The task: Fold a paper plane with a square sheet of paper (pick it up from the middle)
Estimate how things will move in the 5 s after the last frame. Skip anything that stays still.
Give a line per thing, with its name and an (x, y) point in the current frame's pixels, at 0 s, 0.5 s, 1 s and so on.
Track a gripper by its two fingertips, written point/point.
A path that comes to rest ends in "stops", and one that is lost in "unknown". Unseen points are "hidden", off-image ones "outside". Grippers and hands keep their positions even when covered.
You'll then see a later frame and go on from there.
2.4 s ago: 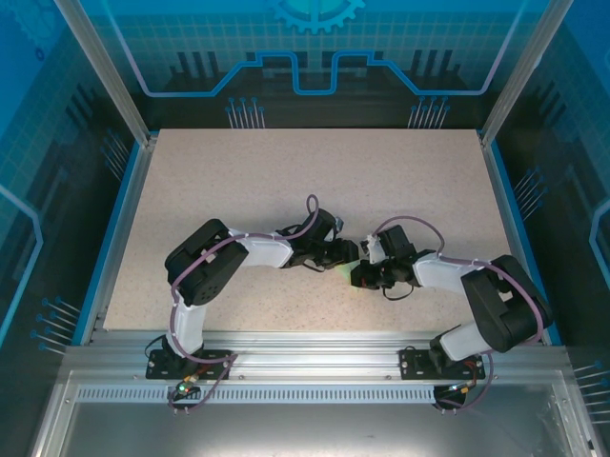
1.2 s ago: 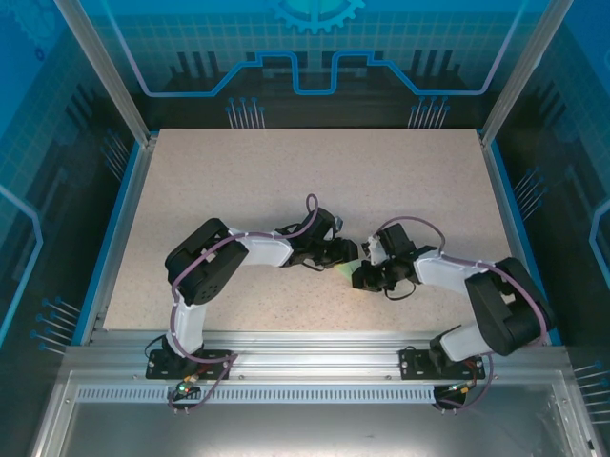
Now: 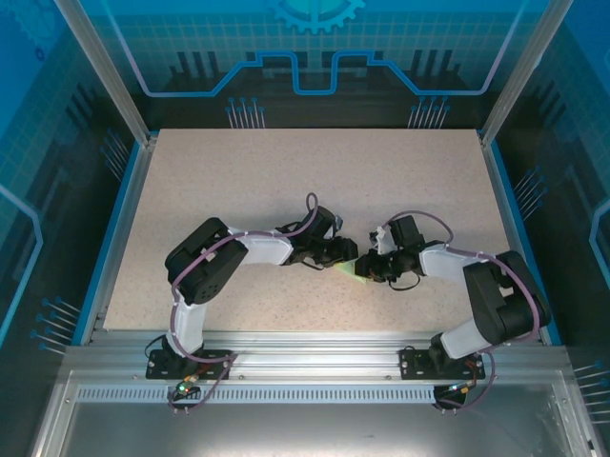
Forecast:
robot's left gripper: (345, 259)/(356, 256) (344, 252)/(358, 248) (341, 255)/(354, 251) (338, 260)/(351, 256) (328, 252)/(342, 249) (311, 242)/(324, 238) (295, 232)/(310, 227) (299, 248)/(319, 241) (315, 258)/(334, 250) (314, 265)/(315, 265) (307, 270)/(307, 270)
robot's right gripper: (353, 273)/(356, 274) (355, 276)/(355, 276) (353, 276)/(353, 276) (352, 275)/(353, 276) (352, 275)/(352, 275) (352, 275)/(352, 275) (352, 275)/(352, 275) (347, 258)/(356, 259) (355, 261)/(368, 263) (353, 266)/(367, 267) (349, 263)/(364, 264)

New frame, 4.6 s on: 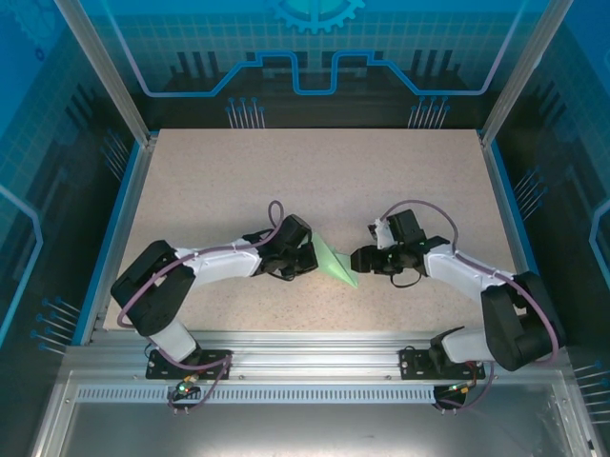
robot's left gripper: (313, 266)/(314, 266) (303, 272)/(304, 272) (301, 273)/(303, 273) (302, 273)/(304, 272) (305, 271)/(307, 270) stops
robot's right gripper: (352, 265)/(365, 266) (348, 262)/(363, 264) (335, 249)/(349, 250) (331, 259)/(342, 259) (332, 264)/(343, 264) (328, 263)/(339, 265) (329, 264)/(341, 267) (340, 256)/(356, 259) (340, 276)/(355, 279) (330, 283)/(344, 284) (326, 283)/(337, 280)

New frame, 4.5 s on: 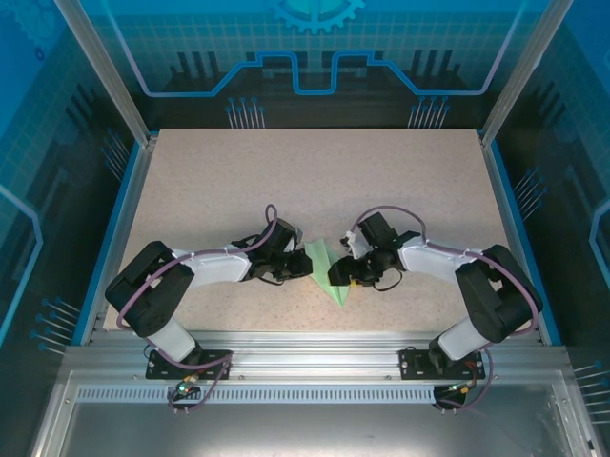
green paper plane: (330, 270) (329, 270) (329, 270) (328, 270) (338, 248) (334, 248) stops
robot's left gripper: (307, 271)/(310, 270) (307, 271)/(311, 270) (307, 270)/(311, 270) (303, 271)/(311, 269) (286, 260)/(301, 255) (283, 263)/(299, 258) stops
robot's right gripper: (329, 283)/(344, 284) (326, 282)/(337, 280) (326, 282)/(333, 280) (332, 279)/(332, 279) (342, 255)/(343, 255) (337, 259)/(339, 259) (334, 258)/(342, 256) (334, 257)/(341, 255) (330, 260)/(334, 259) (330, 259)/(334, 258) (337, 260)/(337, 260)

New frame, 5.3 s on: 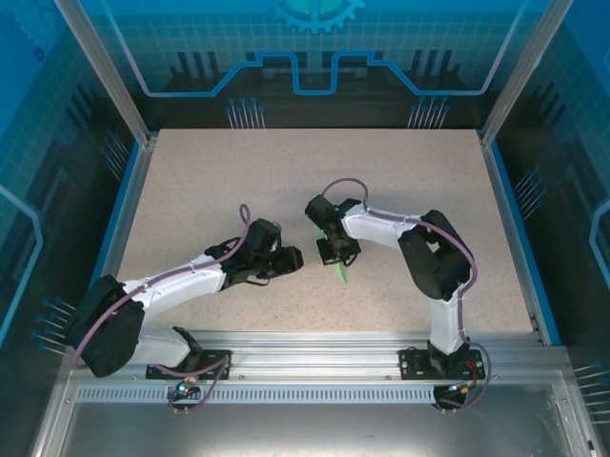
green paper plane: (332, 249) (333, 247) (336, 237) (338, 237) (339, 236) (339, 236) (339, 236) (337, 236) (336, 236) stops
robot's right gripper: (337, 261)/(337, 261) (336, 255)/(336, 255) (338, 246)/(339, 246) (331, 239)/(342, 237) (331, 225)/(348, 222) (344, 241)/(363, 241) (329, 246)/(346, 246) (326, 251)/(342, 249) (327, 252)/(341, 250) (327, 250)/(339, 250) (332, 250)/(334, 250)

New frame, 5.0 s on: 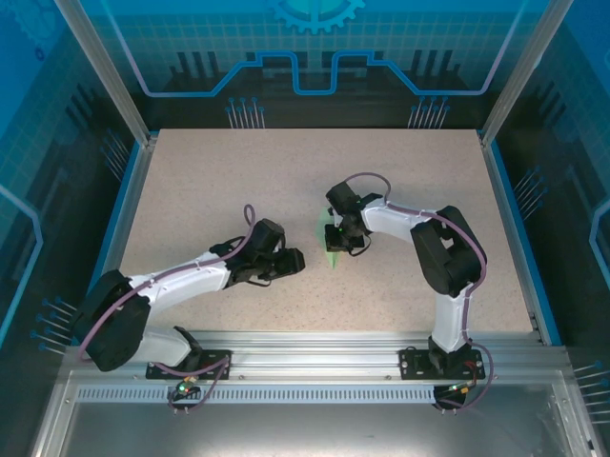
green paper plane: (333, 233) (331, 221) (328, 208) (326, 197) (329, 193) (331, 193) (331, 192) (330, 191) (328, 192) (328, 190) (330, 187)
robot's left gripper: (285, 268)/(300, 264) (291, 265)/(306, 259) (307, 249)/(320, 242) (308, 230)/(313, 224) (316, 230)/(320, 225) (321, 228)/(323, 225) stops
robot's right gripper: (331, 250)/(334, 250) (333, 245)/(333, 245) (325, 228)/(325, 228) (323, 219)/(323, 219) (322, 215)/(322, 215) (322, 215)/(322, 215) (321, 214)/(322, 215) (333, 209)/(341, 215) (322, 217)/(330, 224) (315, 211)/(318, 214) (318, 207)/(319, 208)

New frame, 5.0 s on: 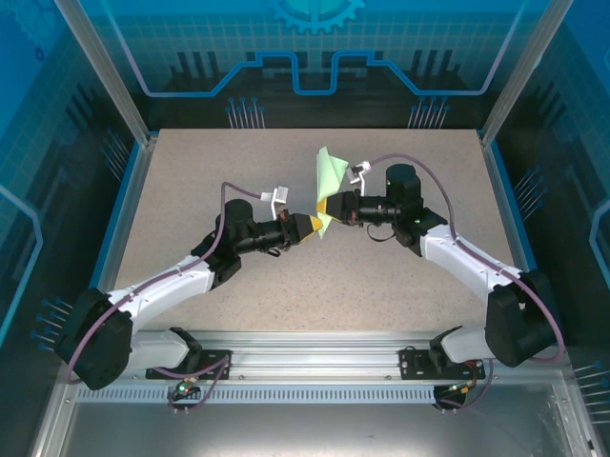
green paper plane: (330, 187) (334, 185) (335, 224) (336, 236) (336, 238) (336, 238) (336, 239) (335, 241) (333, 240) (335, 236) (341, 226)
robot's left gripper: (321, 225)/(321, 225) (320, 227)/(322, 224) (295, 243)/(305, 235) (288, 249)/(301, 242) (289, 249)/(302, 241) (292, 247)/(305, 240) stops
robot's right gripper: (318, 207)/(319, 208) (320, 207)/(320, 207) (336, 238)/(338, 238) (331, 250)/(348, 247) (336, 251)/(360, 246) (334, 248)/(356, 242) (333, 252)/(349, 247) (338, 251)/(346, 248) (334, 255)/(341, 252) (336, 250)/(340, 249) (335, 237)/(351, 236)

